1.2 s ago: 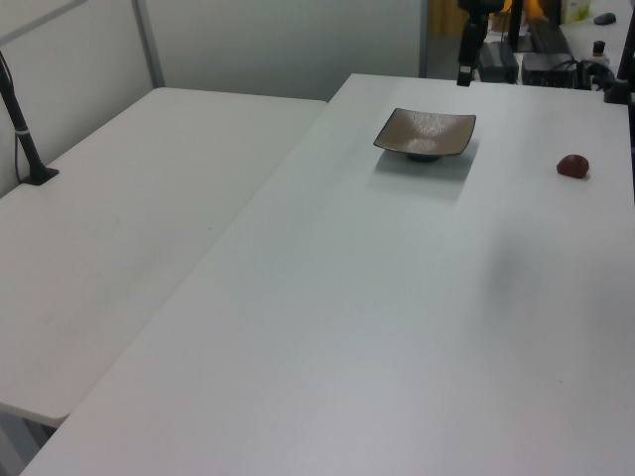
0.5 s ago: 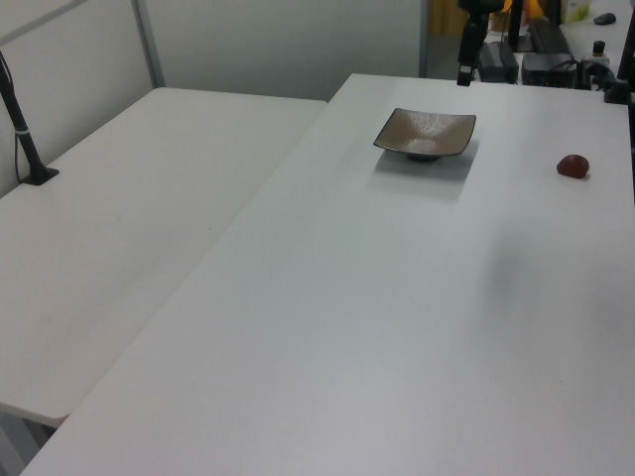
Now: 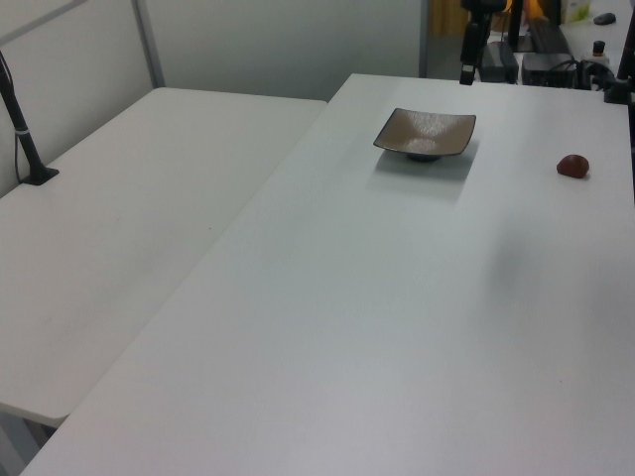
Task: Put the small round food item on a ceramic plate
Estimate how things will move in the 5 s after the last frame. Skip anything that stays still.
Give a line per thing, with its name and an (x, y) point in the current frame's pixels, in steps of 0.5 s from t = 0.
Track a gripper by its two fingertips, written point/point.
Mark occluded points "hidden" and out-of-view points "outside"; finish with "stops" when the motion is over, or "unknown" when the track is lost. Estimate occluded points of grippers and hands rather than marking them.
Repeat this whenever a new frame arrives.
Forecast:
small round reddish-brown food item: (573, 167) (573, 167) (573, 167) (573, 167) (573, 167) (573, 167) (573, 167) (573, 167) (572, 165) (570, 161) (550, 118)
gripper: (474, 70)/(466, 87) (488, 66)/(479, 82) (513, 69)/(513, 86) (550, 82)/(552, 97) (556, 108)/(557, 125) (569, 128)/(570, 147) (569, 146)/(570, 166) (572, 153)/(574, 173) (576, 165)/(576, 173) (573, 163)/(574, 168) (553, 120)/(553, 124)

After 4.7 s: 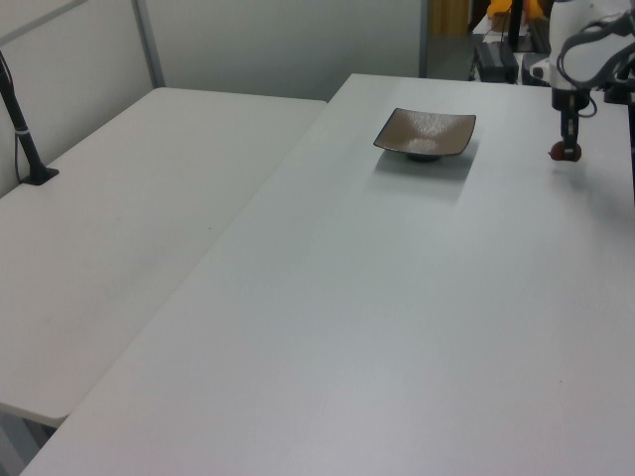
small round reddish-brown food item: (566, 152) (542, 101) (515, 71) (482, 81) (452, 102) (430, 122) (425, 132) (423, 138) stops
gripper: (568, 153)/(569, 158) (547, 101)/(548, 105) (516, 72)/(516, 76) (482, 83)/(482, 88) (456, 106)/(455, 111) (432, 129)/(431, 134) (429, 133)/(427, 141) (432, 125)/(426, 145) (443, 82)/(433, 98) (476, 40)/(459, 48) (486, 45)/(476, 55)

